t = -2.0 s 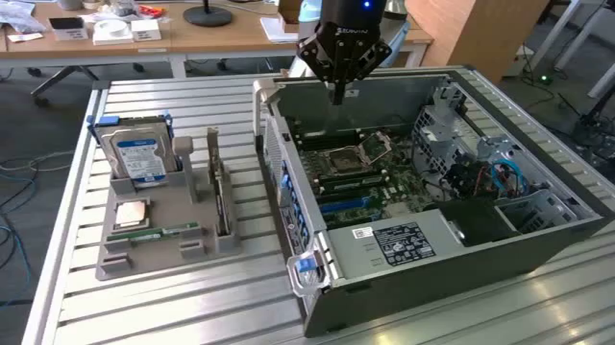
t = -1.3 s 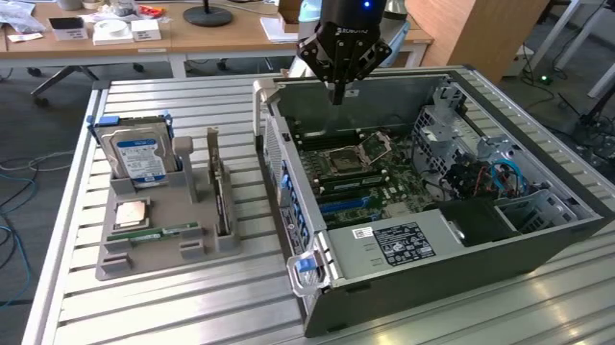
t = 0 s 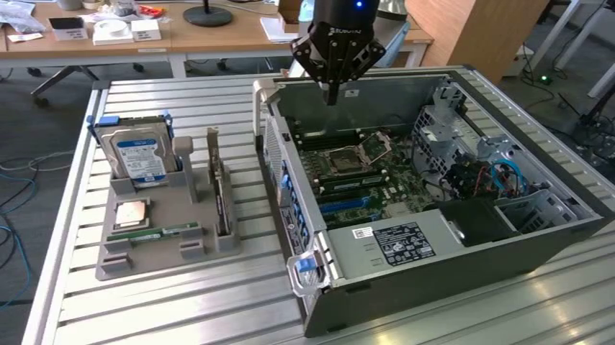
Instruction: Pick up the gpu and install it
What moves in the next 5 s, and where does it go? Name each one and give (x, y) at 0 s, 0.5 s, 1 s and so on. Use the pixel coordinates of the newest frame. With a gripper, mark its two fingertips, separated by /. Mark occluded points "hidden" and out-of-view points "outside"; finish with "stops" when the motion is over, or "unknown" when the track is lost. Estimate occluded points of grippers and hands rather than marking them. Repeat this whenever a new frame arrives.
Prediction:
gripper: (329, 102)/(328, 102) (325, 102)/(325, 102) (321, 103)/(321, 103) (317, 103)/(317, 103) (314, 103)/(313, 103) (310, 104)/(310, 104) (306, 104)/(306, 104) (301, 104)/(301, 105) (296, 105)/(295, 105) (291, 106)/(290, 106) (285, 106)/(284, 106)

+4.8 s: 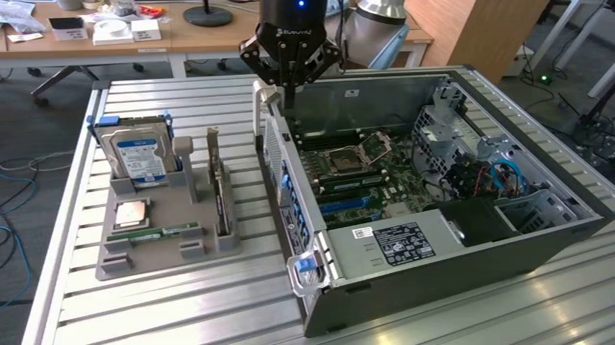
gripper: (287, 106)/(287, 106) (281, 107)/(280, 107) (273, 108)/(272, 108) (263, 109)/(262, 109) (253, 110)/(252, 110) (244, 111)/(244, 111) (237, 111)/(236, 111) (230, 112)/(229, 112) (223, 113)/(222, 113) (216, 114)/(216, 114) (210, 114)/(209, 114)

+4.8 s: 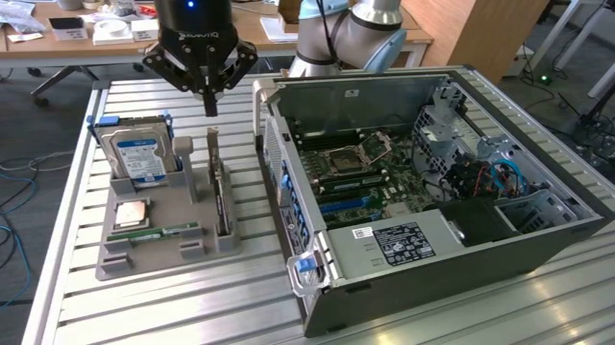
gripper: (212, 114)/(212, 114) (208, 114)/(208, 114) (207, 115)/(206, 115) (203, 115)/(202, 115) (203, 115)/(202, 115) (203, 116)/(202, 116) (203, 118)/(202, 118) (203, 119)/(203, 120) (203, 121)/(203, 121) stops

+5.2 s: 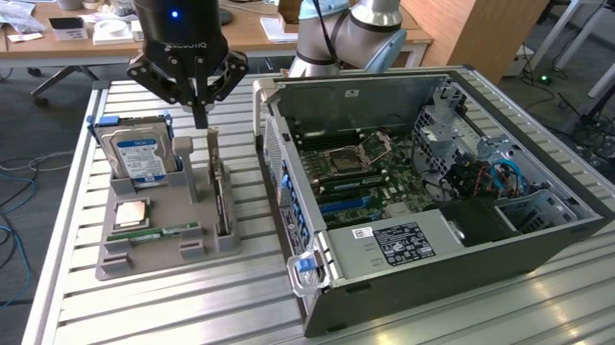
gripper: (204, 126)/(203, 127) (204, 129)/(203, 129) (204, 129)/(203, 129) (206, 129)/(205, 129) (206, 129)/(205, 129) (206, 129)/(205, 129) (206, 129)/(205, 129) (211, 128)/(200, 129) (218, 127)/(193, 129) (218, 128)/(193, 129) (219, 132)/(194, 134)

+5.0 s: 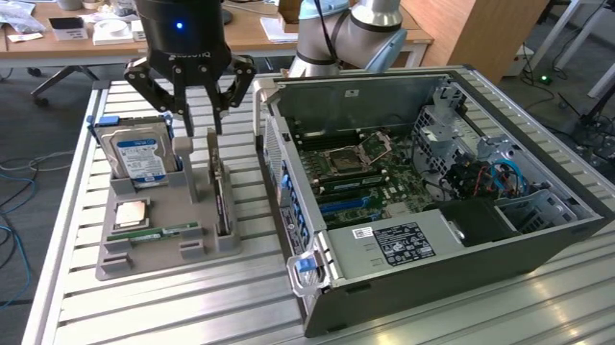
gripper: (219, 132)/(194, 134) (220, 138)/(195, 140) (220, 142)/(196, 145) (221, 146)/(197, 149) (221, 151)/(198, 153) (222, 156)/(199, 158) (222, 160)/(200, 162) (223, 164)/(200, 166) (224, 167)/(201, 170) stops

